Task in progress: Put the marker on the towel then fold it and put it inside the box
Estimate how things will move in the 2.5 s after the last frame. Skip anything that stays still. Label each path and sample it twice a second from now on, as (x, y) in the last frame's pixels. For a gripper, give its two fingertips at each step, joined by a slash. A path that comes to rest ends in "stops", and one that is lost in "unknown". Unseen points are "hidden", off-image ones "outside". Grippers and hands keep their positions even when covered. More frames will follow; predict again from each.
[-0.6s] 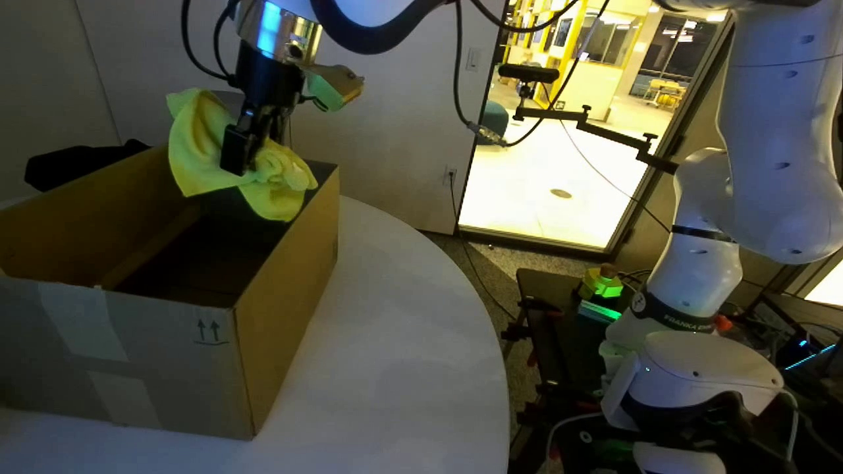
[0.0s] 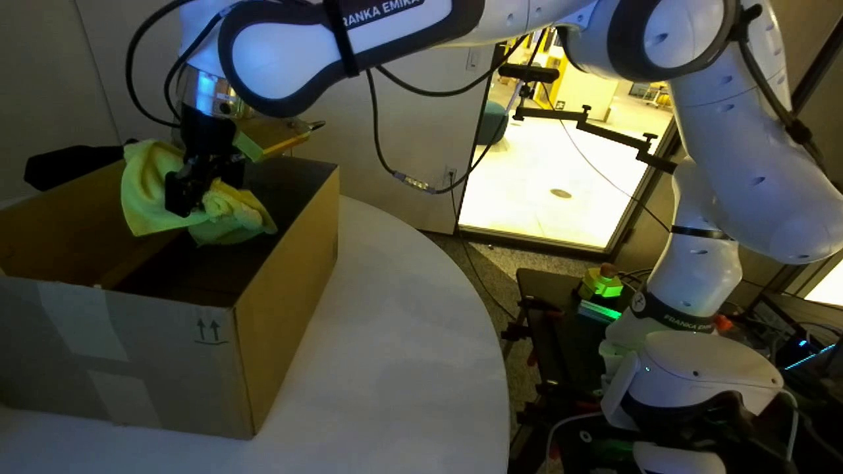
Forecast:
yellow towel: (194, 195) (194, 260) (195, 316) stops
gripper: (207, 215)/(204, 217) (228, 220)/(206, 236) (230, 176)/(197, 196) (285, 148)/(261, 163) (351, 161)/(338, 172) (426, 178)/(428, 188)

